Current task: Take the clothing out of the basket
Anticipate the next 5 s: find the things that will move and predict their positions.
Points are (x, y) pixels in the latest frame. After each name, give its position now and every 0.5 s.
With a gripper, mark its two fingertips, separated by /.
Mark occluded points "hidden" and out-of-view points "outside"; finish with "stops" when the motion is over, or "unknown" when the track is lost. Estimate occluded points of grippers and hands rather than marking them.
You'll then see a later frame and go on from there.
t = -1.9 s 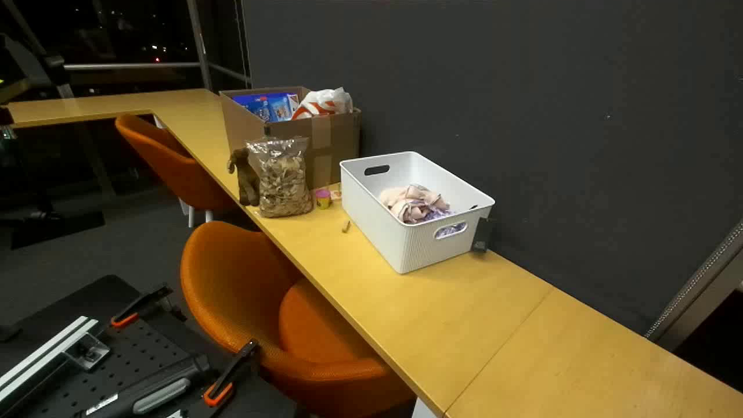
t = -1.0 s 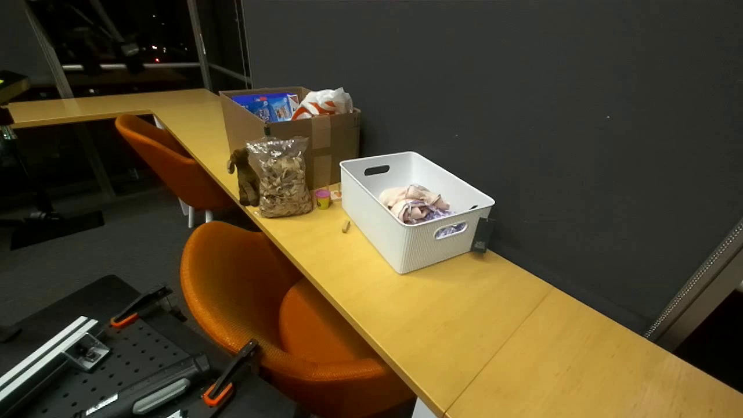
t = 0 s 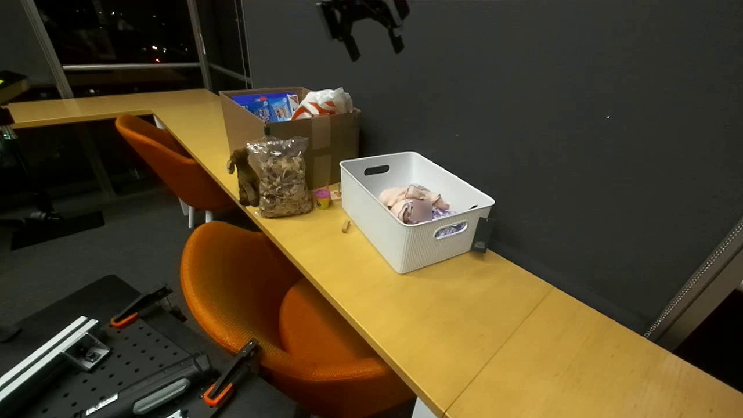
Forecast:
peach garment: (412, 206) (412, 206) (412, 206) (413, 207) (414, 209) (414, 201) (402, 174) (367, 136) (285, 79) (224, 93) (226, 175)
purple patterned garment: (427, 223) (427, 223) (427, 223) (427, 223) (427, 223) (426, 222) (424, 217) (413, 205) (373, 186) (339, 200) (345, 222)
gripper: (400, 51)/(360, 59) (449, 120)/(412, 119) (419, 176)/(389, 169) (413, 203)/(385, 194) (407, 217)/(395, 212) (402, 210)/(398, 209) (399, 157)/(395, 155) (359, 106)/(355, 106) (273, 13)/(269, 16) outside (230, 134)/(225, 134)

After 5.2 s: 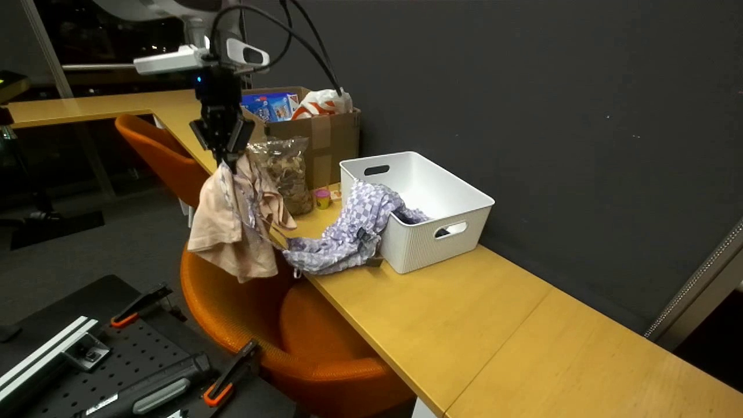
peach garment: (236, 216) (216, 223) (197, 230) (188, 242) (187, 254) (192, 259) stops
gripper: (231, 173)/(226, 173) (209, 195)/(204, 194) (187, 190)/(181, 188) (172, 197)/(161, 194) (185, 195)/(150, 185) (258, 161)/(217, 158) (348, 146)/(310, 144) (386, 179)/(356, 173) (380, 206)/(359, 195) (391, 225)/(370, 214) (378, 215)/(357, 204)

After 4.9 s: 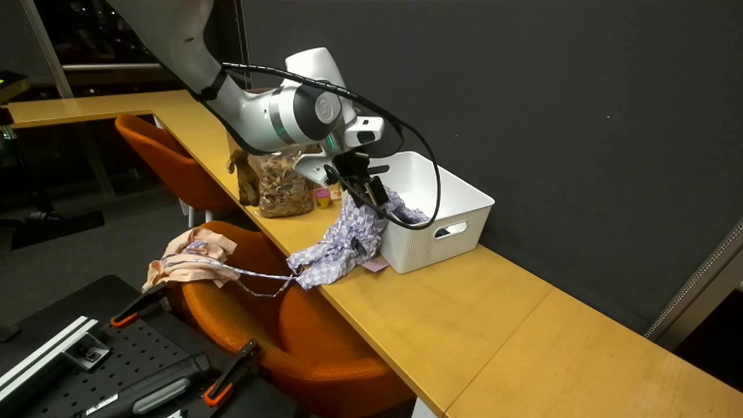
purple patterned garment: (353, 236) (353, 236) (353, 236) (354, 236) (360, 211) (344, 182) (312, 189) (293, 214) (226, 221) (212, 224) (213, 233)
gripper: (382, 216)/(361, 206) (373, 214)/(350, 204) (378, 219)/(365, 214) (375, 217)/(373, 217) (383, 175)/(381, 174) (330, 125)/(328, 125) (282, 137)/(280, 137) (237, 171)/(235, 170) (177, 157)/(175, 157) (150, 161)/(147, 161) (131, 179)/(125, 177)

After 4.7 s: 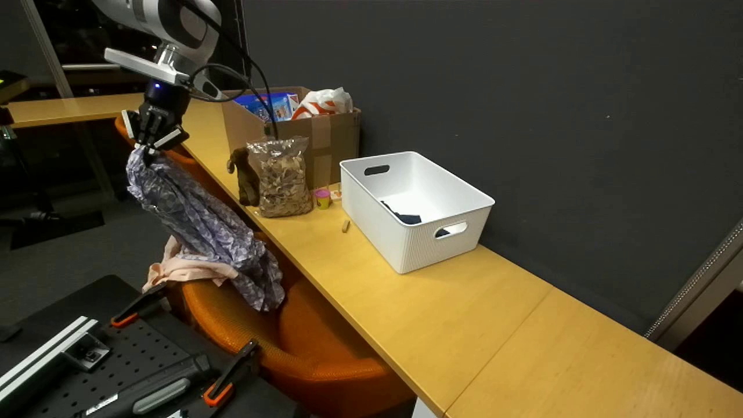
purple patterned garment: (210, 225) (214, 237) (219, 250) (222, 258) stops
gripper: (144, 164)/(141, 163) (131, 183)/(117, 178) (155, 168)/(120, 158) (228, 124)/(192, 116) (346, 127)/(311, 124) (407, 139)/(376, 140) (419, 178)/(392, 174) (413, 202)/(388, 193) (400, 211)/(378, 198) (385, 202)/(365, 187) (386, 201)/(368, 183)

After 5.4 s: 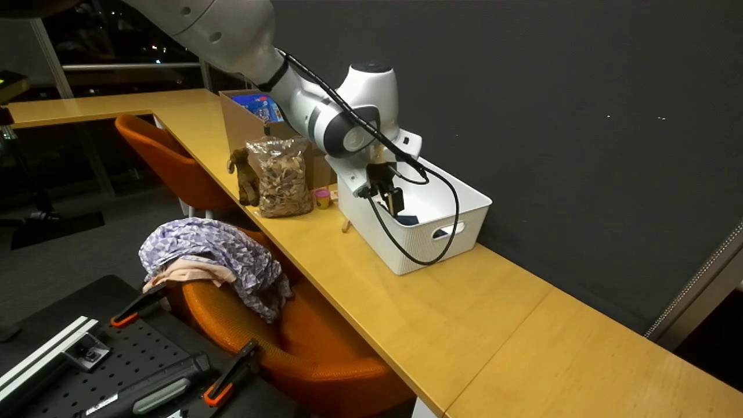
dark navy garment: (410, 229) (402, 230) (383, 232) (365, 235) (365, 235) (365, 235) (365, 235) (366, 235) (369, 232) (372, 216) (341, 190)
white plastic basket: (411, 212) (406, 214) (392, 218) (378, 222) stops
small wooden peg: (346, 226) (343, 225) (331, 227) (319, 229) stops
gripper: (392, 217)/(374, 197) (382, 220)/(365, 199) (361, 225)/(344, 204) (341, 223)/(324, 203) (355, 217)/(336, 197) (369, 236)/(349, 216) (371, 252)/(351, 233) (372, 248)/(362, 240) (376, 238)/(373, 236) (388, 192)/(385, 190) (335, 136)/(332, 135)

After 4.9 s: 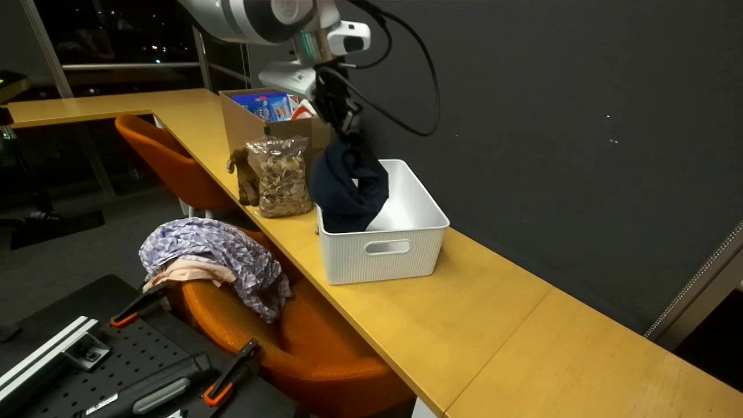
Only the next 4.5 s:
dark navy garment: (349, 188) (290, 200) (230, 213) (175, 225) (183, 235) (191, 243) (191, 246) stops
gripper: (346, 142)/(343, 141) (242, 102)/(238, 102) (152, 99)/(147, 98) (184, 185)/(180, 183) (201, 209)/(197, 207) (202, 203)/(197, 202) (202, 208)/(185, 205) (252, 186)/(216, 189) (273, 146)/(240, 155) (270, 133)/(241, 144)

